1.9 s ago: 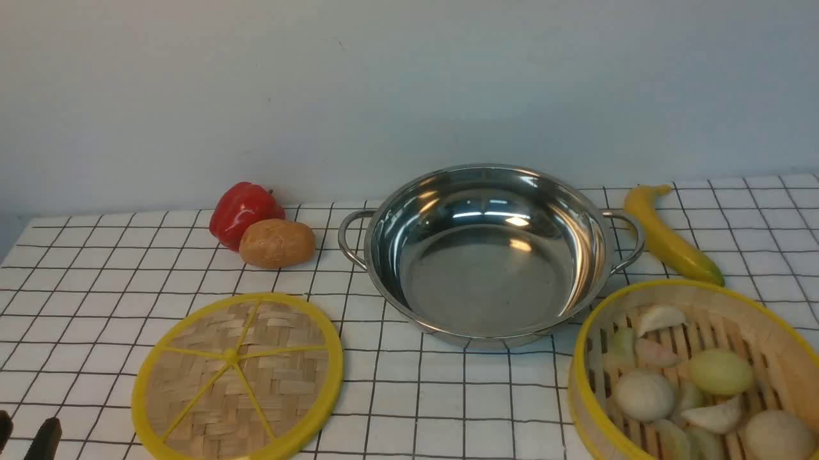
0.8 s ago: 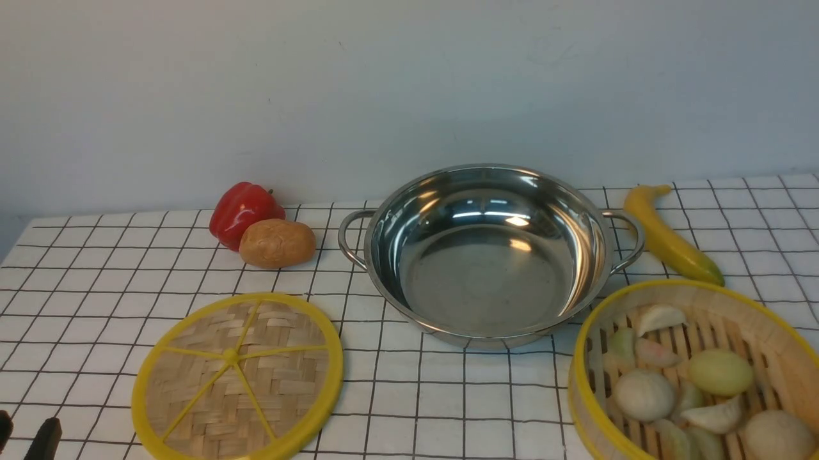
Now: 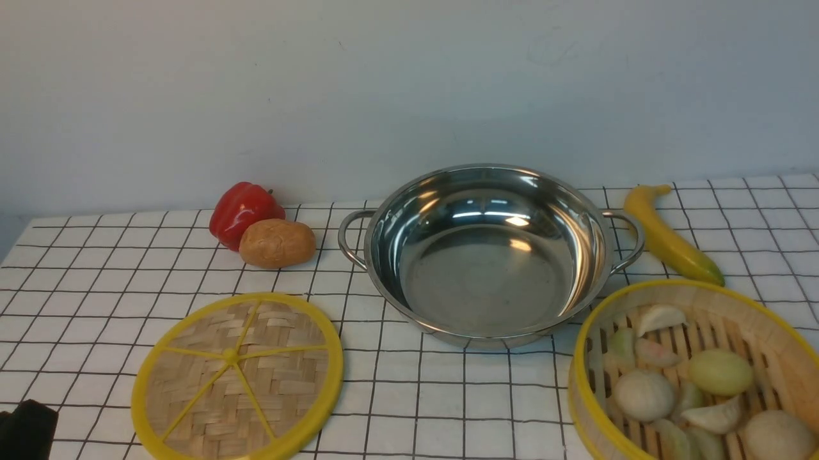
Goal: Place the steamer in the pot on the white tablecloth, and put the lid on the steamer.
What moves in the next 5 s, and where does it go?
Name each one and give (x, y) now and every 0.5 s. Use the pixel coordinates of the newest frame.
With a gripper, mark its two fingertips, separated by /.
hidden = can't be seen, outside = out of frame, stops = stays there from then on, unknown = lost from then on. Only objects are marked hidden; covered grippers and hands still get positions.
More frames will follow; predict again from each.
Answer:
bamboo steamer with dumplings: (703, 385) (703, 385) (703, 385) (703, 385) (703, 385) (703, 385) (703, 385) (708, 388) (718, 399) (720, 354) (610, 296)
robot's left gripper: (34, 427)/(57, 418) outside outside (96, 350)/(130, 349) (144, 399)/(174, 401) (145, 397)/(175, 399) stops
robot's right gripper: outside outside outside outside outside outside (817, 367)/outside (805, 398)/outside outside outside (647, 207)/(654, 207)

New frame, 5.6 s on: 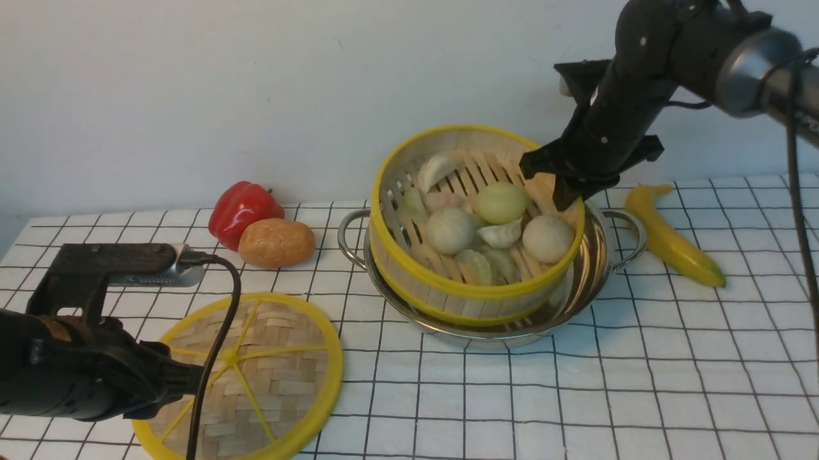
bamboo steamer with dumplings: (477, 226) (490, 248) (486, 254) stops
robot's left gripper: (151, 392)/(180, 394) (151, 392)/(181, 394) (151, 392)/(181, 394) (153, 381)/(182, 382) (181, 355)/(209, 355) (215, 349)/(241, 350) (232, 344)/(256, 349) (234, 360)/(258, 366) (236, 355)/(259, 360) stops
robot's right gripper: (560, 199)/(566, 199) (568, 227)/(574, 227) (560, 237)/(574, 237) (555, 206)/(588, 204) (597, 5)/(639, 6) outside outside outside outside stops

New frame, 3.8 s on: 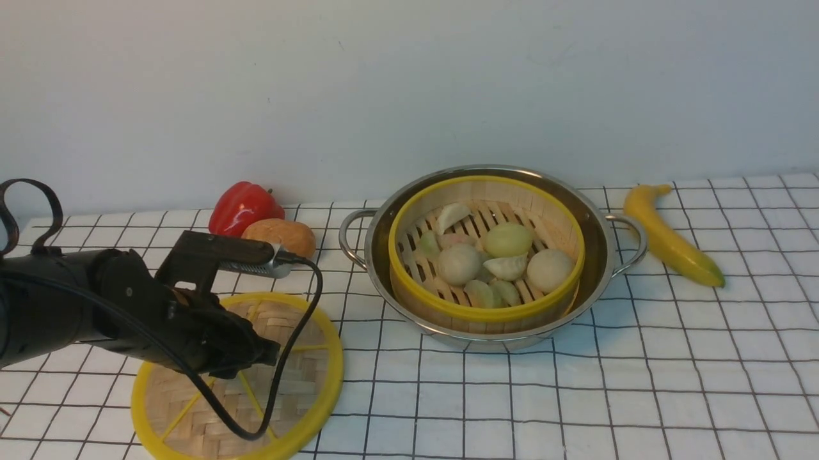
yellow-rimmed woven lid: (238, 377) (238, 377) (238, 377) (235, 377) (262, 345) (372, 251) (437, 219) (472, 229) (477, 225) (481, 224) (487, 227)
robot's left gripper: (235, 358)/(259, 364) (234, 353)/(258, 358) (234, 354)/(257, 360) (237, 353)/(254, 358) (194, 322)/(206, 326) (335, 166)/(347, 171) (457, 181)/(467, 189) (470, 192)/(480, 200) (477, 187)/(487, 195) stops

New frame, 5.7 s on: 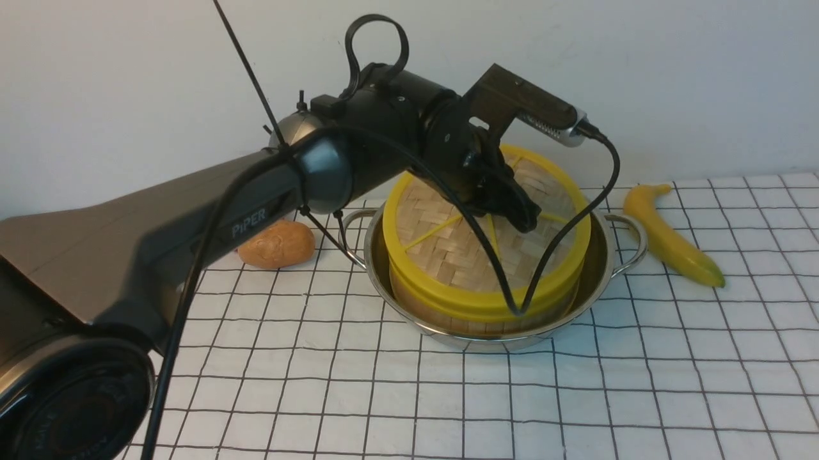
robot's left gripper: (485, 193)/(495, 200) (485, 204)/(495, 211) (485, 203)/(495, 210) (488, 200)/(498, 207) (487, 202)/(497, 209) (487, 204)/(497, 211) (469, 171)/(502, 197) (381, 113)/(401, 134) outside outside outside

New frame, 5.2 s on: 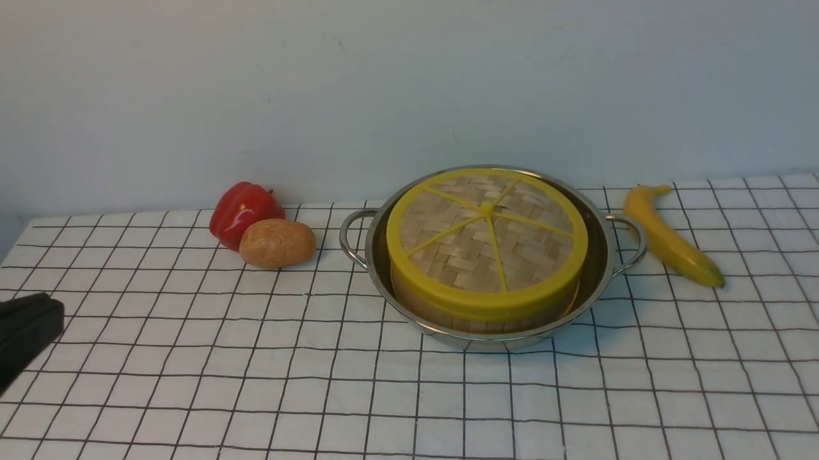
robot's left gripper: (33, 315)/(34, 315) (101, 284)/(103, 285) (95, 280)/(100, 283) outside outside outside outside outside outside stops

